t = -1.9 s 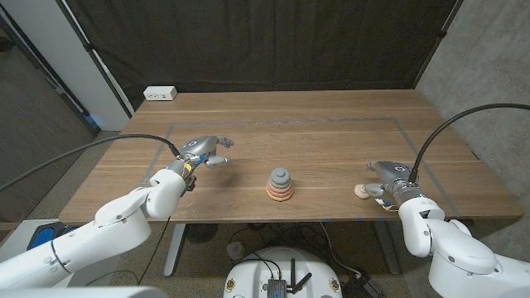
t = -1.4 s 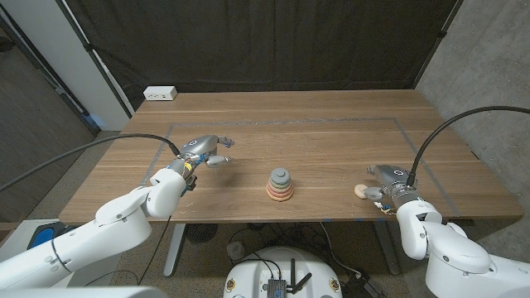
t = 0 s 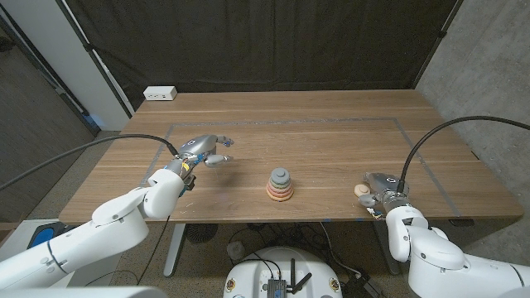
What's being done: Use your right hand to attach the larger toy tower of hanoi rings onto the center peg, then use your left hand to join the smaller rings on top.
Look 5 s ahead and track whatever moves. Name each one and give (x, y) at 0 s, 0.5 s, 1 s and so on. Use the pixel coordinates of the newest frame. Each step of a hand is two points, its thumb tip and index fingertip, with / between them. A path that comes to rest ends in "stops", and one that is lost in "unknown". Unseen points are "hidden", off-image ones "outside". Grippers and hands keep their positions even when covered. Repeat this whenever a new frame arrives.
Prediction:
small cream toy ring: (362, 191) (362, 191) (362, 191) (362, 190) (362, 191) (360, 191) (359, 188) (359, 183) (358, 179) (357, 175) (353, 172)
right robot hand: (359, 197)/(364, 180) (359, 198)/(364, 182) (358, 198)/(364, 183) (358, 197)/(363, 183) (357, 196)/(362, 183) (357, 195)/(362, 183) (356, 193)/(361, 180) (356, 188)/(361, 175) (355, 185)/(359, 171) (354, 181)/(358, 168) (351, 179)/(355, 165)

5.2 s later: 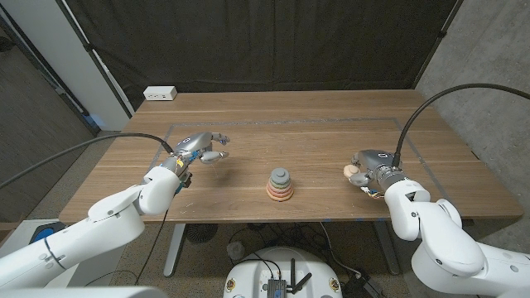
small cream toy ring: (351, 171) (343, 169) (332, 167) (325, 166) (318, 165) (311, 163) (302, 162) (292, 161) (284, 161) (280, 163) (279, 164)
right robot hand: (349, 178)/(353, 164) (341, 176)/(344, 161) (332, 175)/(334, 159) (325, 174)/(325, 157) (320, 174)/(318, 156) (313, 173)/(311, 154) (304, 172)/(301, 153) (295, 171)/(291, 152) (287, 170)/(282, 152) (283, 170)/(278, 154) (282, 171)/(277, 155)

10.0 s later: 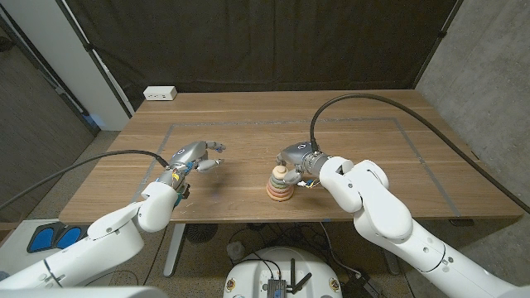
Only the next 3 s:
left robot hand: (224, 160)/(225, 147) (222, 161)/(224, 148) (221, 160)/(222, 146) (221, 159)/(220, 144) (221, 157)/(219, 141) (222, 154)/(219, 138) (223, 151)/(219, 134)
right robot hand: (284, 178)/(278, 163) (286, 180)/(281, 162) (299, 176)/(295, 158) (312, 173)/(309, 153) (325, 169)/(323, 150) (339, 165)/(336, 147) (352, 161)/(349, 145)

